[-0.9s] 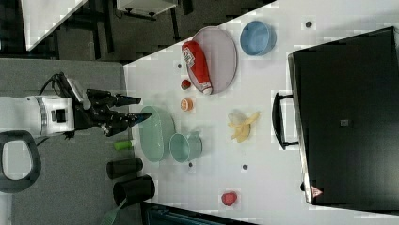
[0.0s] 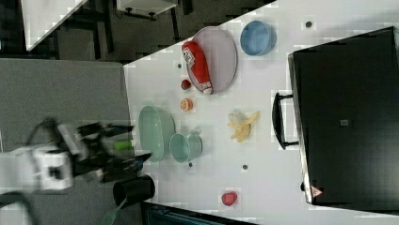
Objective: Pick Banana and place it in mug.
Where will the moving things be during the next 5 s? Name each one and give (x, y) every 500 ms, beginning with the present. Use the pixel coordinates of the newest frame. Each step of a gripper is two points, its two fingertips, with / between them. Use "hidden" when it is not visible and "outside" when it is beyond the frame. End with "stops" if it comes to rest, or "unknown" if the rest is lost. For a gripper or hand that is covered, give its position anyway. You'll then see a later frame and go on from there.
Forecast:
yellow peeled toy banana: (243, 127) (243, 127) (243, 127) (243, 127) (241, 128) (228, 130) (216, 131) (180, 138) (143, 142) (144, 146) (152, 149)
black robot gripper: (133, 128)/(152, 155) (168, 125)/(185, 148) (203, 122)/(219, 142) (234, 119)/(249, 137) (237, 125)/(251, 137) (224, 126)/(236, 136) (210, 127)/(221, 136) (175, 132)/(186, 143) (136, 136)/(148, 146) (138, 140)/(148, 149) (147, 144)/(156, 153)

